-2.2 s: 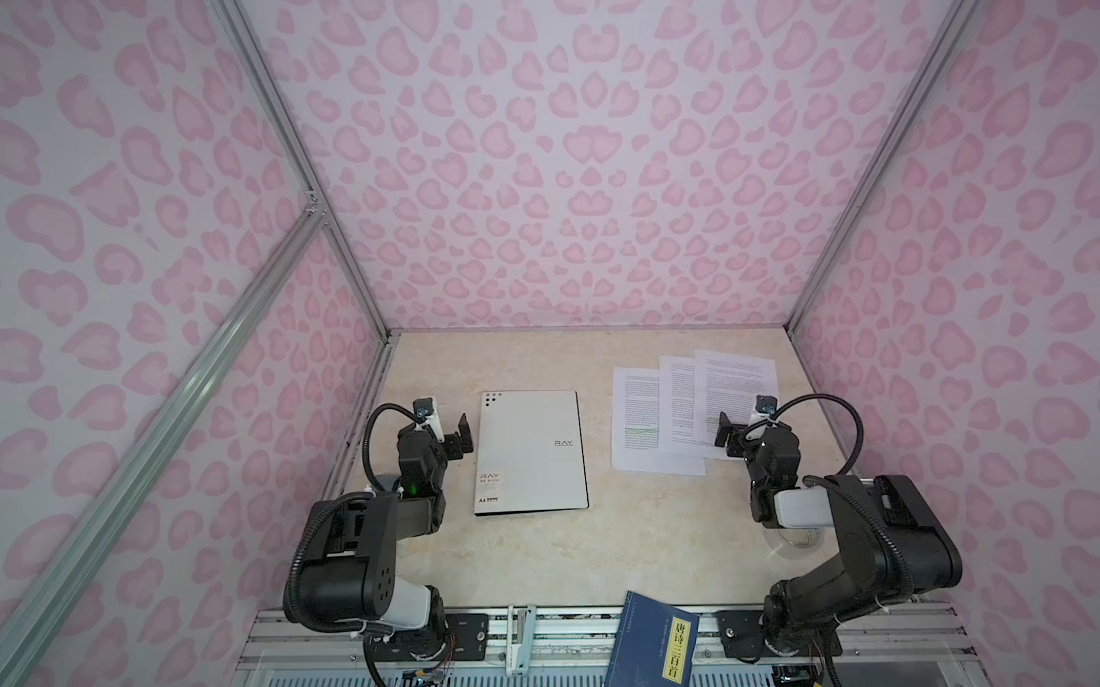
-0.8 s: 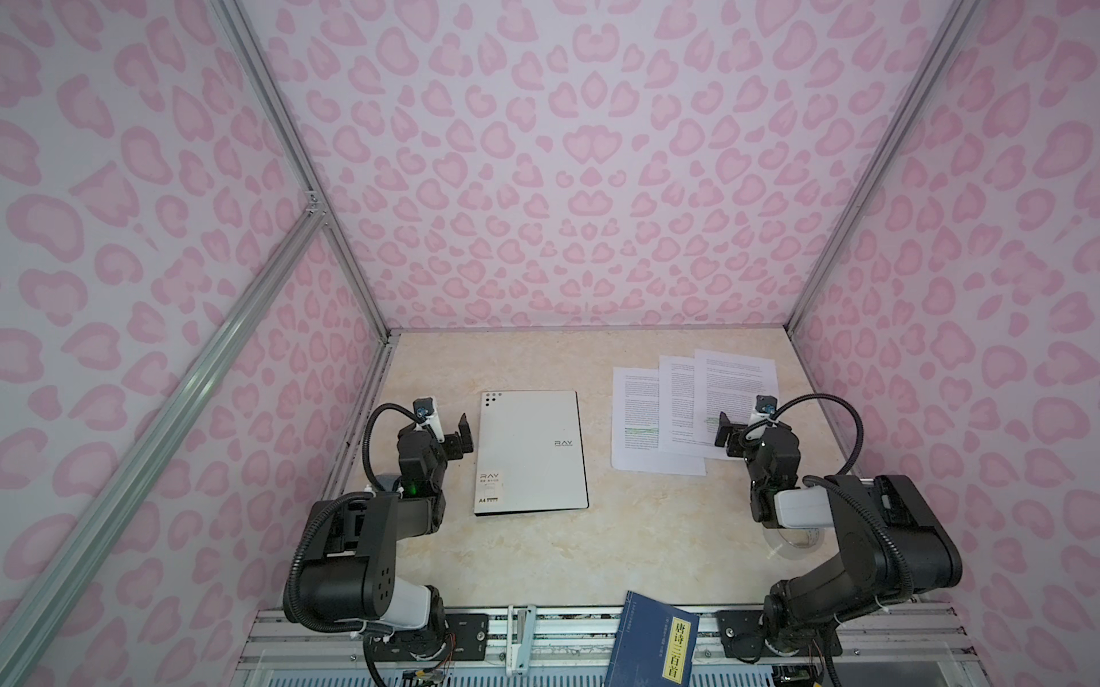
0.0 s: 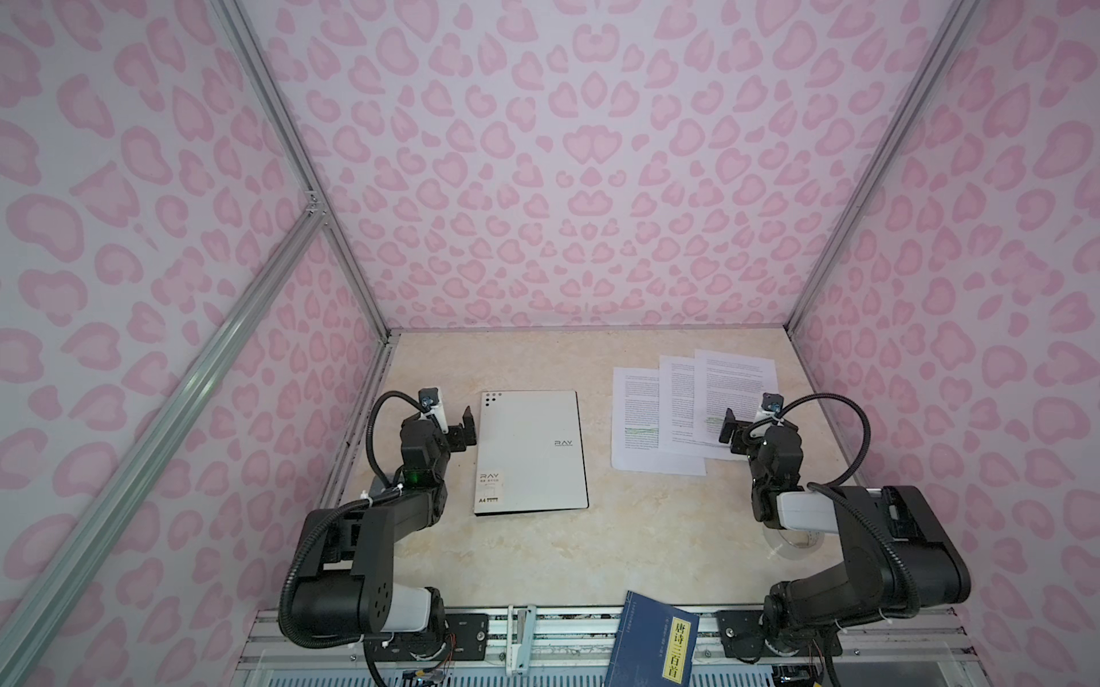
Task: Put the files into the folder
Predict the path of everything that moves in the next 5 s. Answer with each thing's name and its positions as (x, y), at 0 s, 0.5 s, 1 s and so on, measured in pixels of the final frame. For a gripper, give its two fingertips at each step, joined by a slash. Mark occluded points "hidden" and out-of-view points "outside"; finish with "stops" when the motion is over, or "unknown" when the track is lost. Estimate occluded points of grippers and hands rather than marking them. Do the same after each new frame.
robot's left gripper: (425, 411)/(467, 409) (436, 363)/(478, 377) (470, 446)/(489, 489) (491, 478)/(496, 524) (503, 473)/(509, 516) (503, 470)/(511, 512) (501, 465)/(512, 504) stops
robot's right gripper: (730, 411)/(774, 416) (735, 357)/(782, 369) (664, 409)/(704, 415) (652, 419)/(689, 425) (652, 420)/(687, 430) (650, 423)/(684, 432) (637, 427)/(666, 436) (619, 442)/(646, 449) (600, 462)/(626, 466) (591, 466)/(617, 470) (590, 462)/(615, 467)

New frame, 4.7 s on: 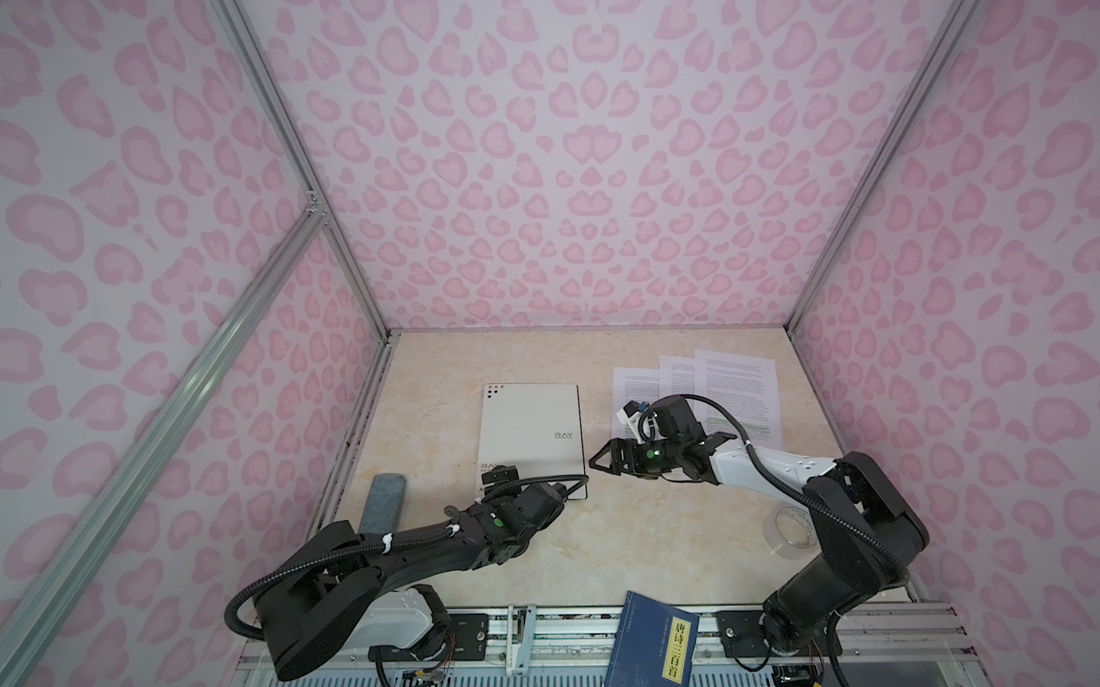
robot's left gripper: (499, 467)/(508, 507) (500, 459)/(510, 496) (499, 457)/(511, 492) (498, 455)/(510, 489) (496, 453)/(509, 488) (495, 453)/(509, 487) (495, 454)/(509, 488) (496, 453)/(513, 490) (461, 414)/(498, 443) (445, 364)/(491, 373) (465, 362)/(504, 359)
robot's right gripper: (591, 464)/(616, 468) (588, 462)/(613, 467) (584, 462)/(607, 469) (579, 466)/(601, 474) (572, 469)/(592, 477) (565, 468)/(585, 477) (561, 463)/(578, 474) (562, 455)/(578, 467) (559, 445)/(573, 459) (535, 426)/(551, 435) (490, 411)/(508, 415)

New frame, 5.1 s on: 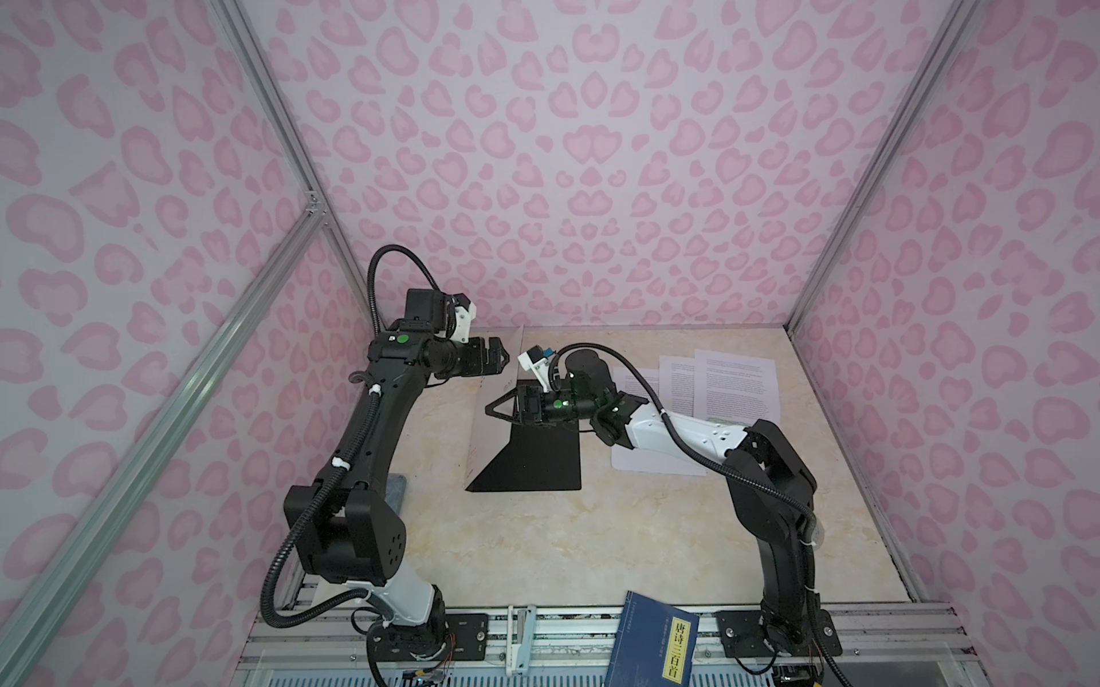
robot's left gripper: (468, 363)/(507, 358) (465, 366)/(502, 360) (459, 368)/(481, 366) (456, 375)/(463, 375) (453, 381)/(465, 381) (453, 385)/(455, 385) (448, 377)/(450, 377) (459, 388)/(461, 388) (454, 404)/(456, 403) stops
robot's right gripper: (486, 410)/(504, 414) (470, 404)/(485, 410) (464, 405)/(477, 411) (506, 417)/(523, 424) (555, 444)/(580, 447) (564, 445)/(591, 448) (579, 433)/(606, 439) (582, 424)/(612, 432) (548, 445)/(570, 445) (526, 453)/(538, 453) (512, 454)/(518, 454)

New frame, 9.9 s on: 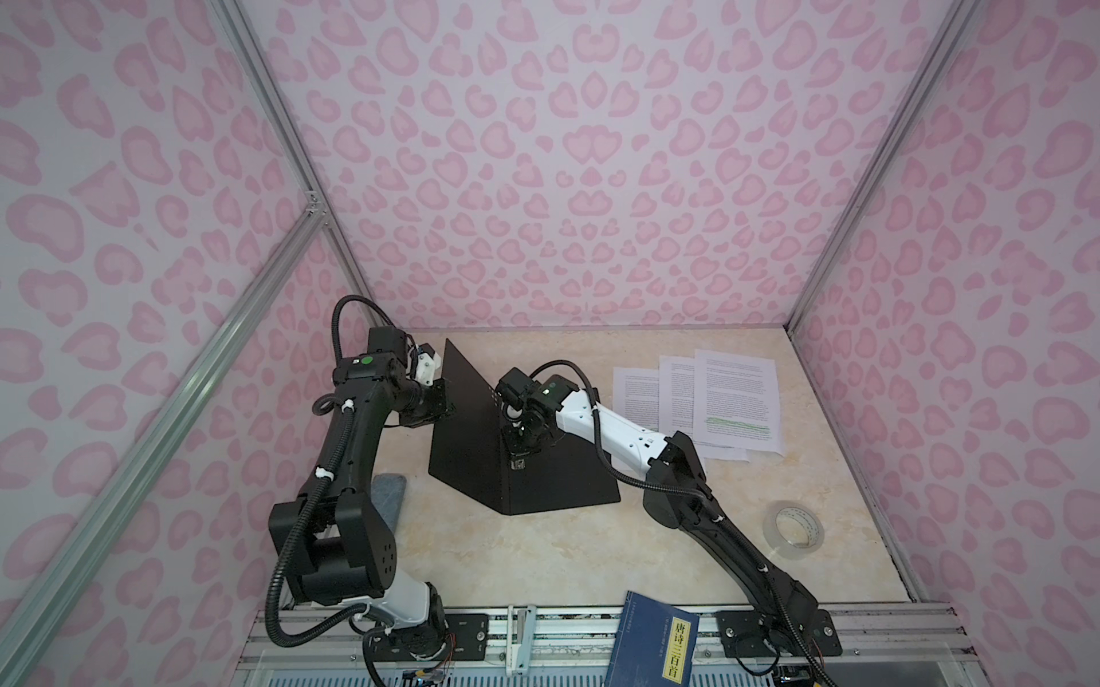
white folder with black interior: (521, 441) (521, 441) (519, 443) (516, 443) (516, 443) (516, 443) (516, 443) (512, 451) (506, 460) (497, 467) (490, 474)
robot's left gripper: (453, 413)/(455, 413) (453, 413)/(455, 413) (452, 413)/(454, 413) (451, 411)/(453, 411) (452, 411)/(453, 410) (452, 411)/(454, 410) (453, 411)/(454, 411) (450, 415)/(451, 414) (439, 432)/(441, 432) (413, 457)/(426, 454) (386, 467)/(421, 460)
robot's right gripper: (516, 456)/(517, 456) (515, 449)/(516, 449) (510, 440)/(516, 439) (509, 431)/(517, 430) (498, 456)/(506, 455) (496, 445)/(502, 444) (499, 417)/(506, 418) (502, 392)/(510, 394) (513, 390)/(523, 391) (519, 409)/(529, 409) (527, 426)/(537, 426)

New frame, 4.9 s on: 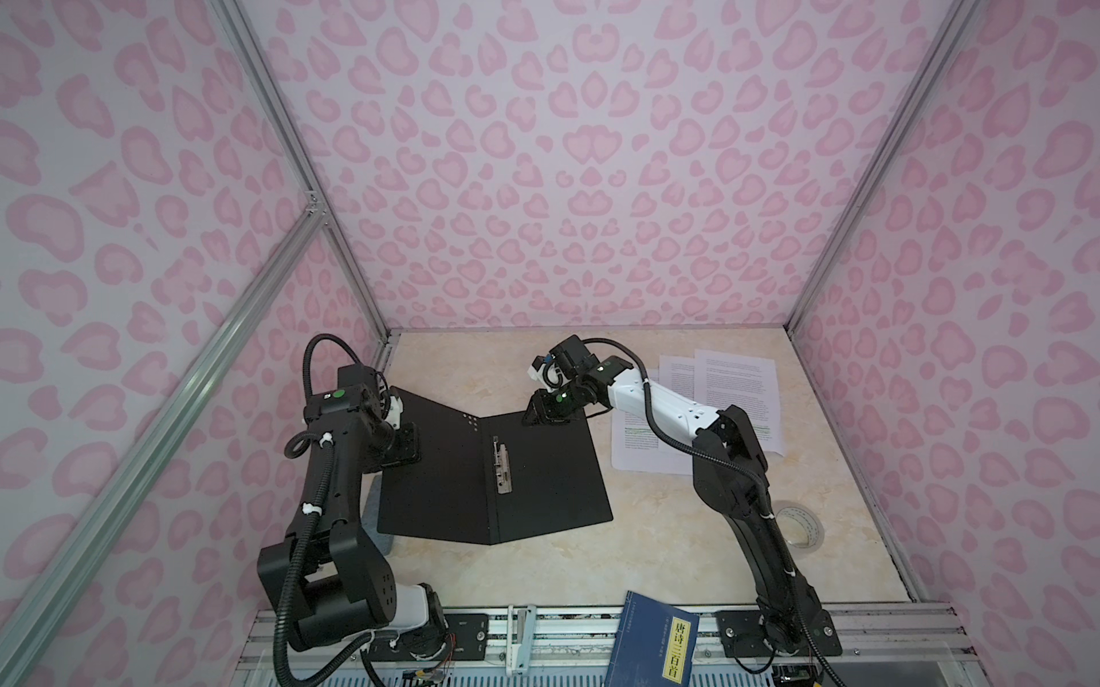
robot's left gripper: (391, 465)/(421, 459) (372, 467)/(415, 459) (358, 453)/(408, 447) (384, 418)/(431, 414) (417, 409)/(460, 407) (425, 410)/(467, 408) (439, 395)/(481, 394) (542, 407)/(575, 414) (589, 455)/(620, 460) (599, 444)/(630, 453) (580, 417)/(610, 432)
robot's right gripper: (523, 423)/(534, 423) (549, 429)/(561, 429) (581, 445)/(596, 445) (599, 467)/(616, 467) (597, 492)/(615, 493) (587, 515)/(605, 515) (612, 474)/(630, 475) (685, 433)/(703, 440) (692, 450)/(708, 459) (706, 435)/(723, 445) (745, 404)/(764, 414)

